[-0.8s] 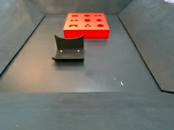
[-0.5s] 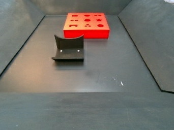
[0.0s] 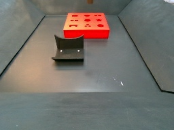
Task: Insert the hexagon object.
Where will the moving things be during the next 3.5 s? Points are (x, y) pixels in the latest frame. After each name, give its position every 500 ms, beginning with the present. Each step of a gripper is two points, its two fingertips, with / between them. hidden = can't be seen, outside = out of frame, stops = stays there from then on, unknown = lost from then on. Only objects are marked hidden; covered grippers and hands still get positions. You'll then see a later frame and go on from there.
brown hexagonal peg: (90, 0) (88, 3) (92, 6) (97, 8) (99, 11) (100, 13) (102, 15) (104, 16)
robot gripper: outside outside (91, 1)/(99, 2) (94, 2)/(102, 4) (96, 5)/(104, 7) (97, 9)/(105, 10) (98, 11)/(106, 13) (100, 12)/(108, 14)

